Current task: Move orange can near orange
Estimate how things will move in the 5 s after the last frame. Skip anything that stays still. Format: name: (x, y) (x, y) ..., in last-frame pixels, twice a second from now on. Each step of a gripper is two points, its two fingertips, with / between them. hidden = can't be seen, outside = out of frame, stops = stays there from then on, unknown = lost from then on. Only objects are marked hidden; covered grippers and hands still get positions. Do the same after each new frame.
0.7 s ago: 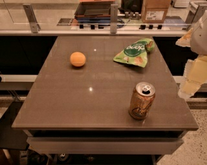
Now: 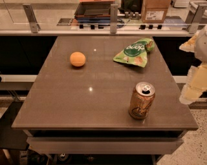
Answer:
orange soda can: (142, 101) (142, 101) (142, 101) (142, 101) (142, 101) (142, 101) (142, 101) (142, 101) (142, 101) (140, 102) (136, 105)
robot gripper: (183, 102)/(180, 48) (180, 108)/(184, 58) (178, 113)/(187, 68) (176, 117)/(190, 74) (176, 118)/(190, 74) (169, 120)/(183, 73) (158, 122)/(171, 75) (146, 125)/(160, 77) (138, 128)/(151, 78) (130, 127)/(142, 80) (127, 116)/(136, 84)

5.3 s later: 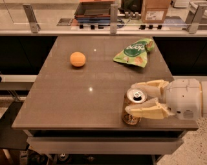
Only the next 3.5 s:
orange soda can: (134, 106) (129, 101) (112, 93) (106, 80) (103, 69) (100, 61) (96, 58) (96, 57)
robot gripper: (126, 109)/(132, 86) (120, 102)/(126, 82) (102, 93)/(110, 75) (96, 79)/(104, 63) (93, 66)/(101, 53) (90, 58)/(98, 46) (87, 54)/(95, 44) (87, 53)/(96, 43)

